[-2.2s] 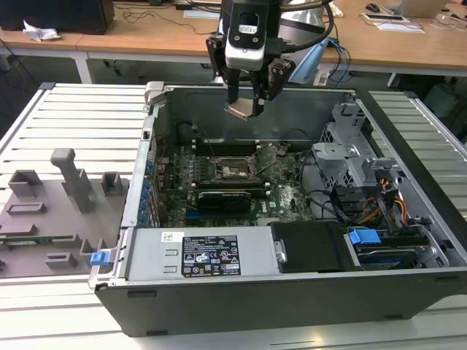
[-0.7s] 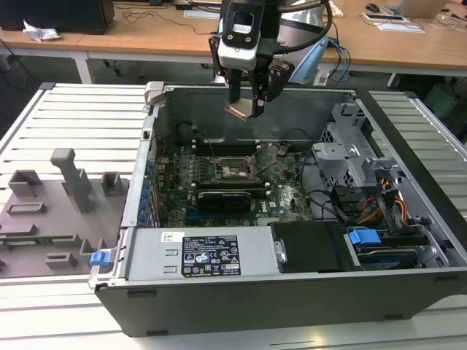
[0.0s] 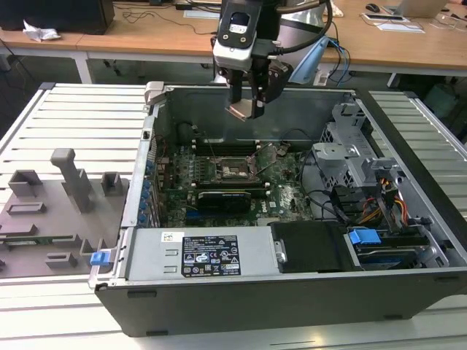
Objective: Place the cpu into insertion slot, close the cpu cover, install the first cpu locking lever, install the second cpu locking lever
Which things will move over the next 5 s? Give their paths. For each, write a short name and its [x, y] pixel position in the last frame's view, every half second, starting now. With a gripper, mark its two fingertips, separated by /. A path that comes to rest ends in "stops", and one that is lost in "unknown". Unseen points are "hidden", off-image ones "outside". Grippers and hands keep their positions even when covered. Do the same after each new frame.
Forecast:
silver cpu chip: [244, 109] [244, 110] [244, 111] [244, 113] [244, 115] [244, 117] [245, 118] stops
gripper: [255, 118]/[237, 106] [255, 120]/[238, 106] [254, 121]/[240, 107] [254, 123]/[241, 109] [253, 126]/[241, 112] [253, 128]/[241, 113] [253, 129]/[242, 114] [252, 129]/[243, 114] stops

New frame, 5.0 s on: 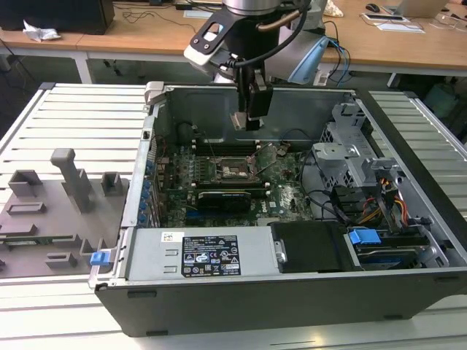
silver cpu chip: [247, 120] [247, 122] [247, 124] [246, 125] [246, 127] [246, 128] [246, 129] [245, 131] stops
gripper: [251, 131]/[245, 116] [251, 133]/[246, 117] [250, 134]/[246, 118] [250, 136]/[245, 120] [250, 138]/[245, 122] [250, 139]/[245, 123] [249, 141]/[245, 125] [249, 142]/[244, 126] stops

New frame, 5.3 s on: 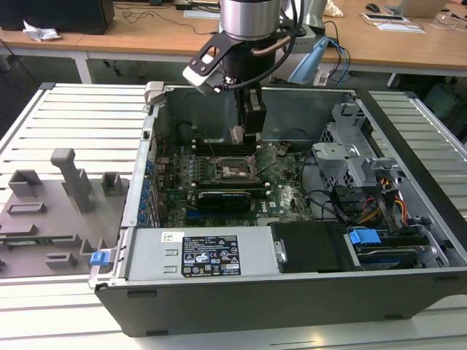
silver cpu chip: [244, 134] [244, 135] [244, 136] [244, 138] [244, 140] [244, 142] [243, 145] [243, 147] [242, 149] stops
gripper: [248, 145]/[244, 129] [248, 146]/[244, 130] [248, 147]/[244, 131] [248, 148]/[244, 132] [248, 150]/[243, 133] [247, 152]/[243, 136] [246, 155]/[242, 139] [246, 158]/[242, 142] [245, 160]/[242, 144] stops

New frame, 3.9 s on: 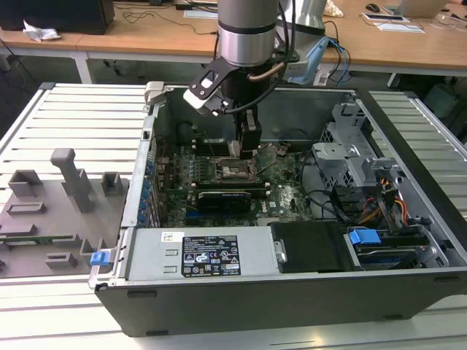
silver cpu chip: [242, 149] [242, 150] [241, 152] [241, 153] [240, 155] [240, 156] [240, 158] stops
gripper: [246, 159]/[242, 143] [245, 161]/[241, 145] [244, 162]/[240, 146] [244, 164]/[240, 148] [244, 166]/[240, 150] [244, 167]/[240, 151] [243, 168]/[239, 152] stops

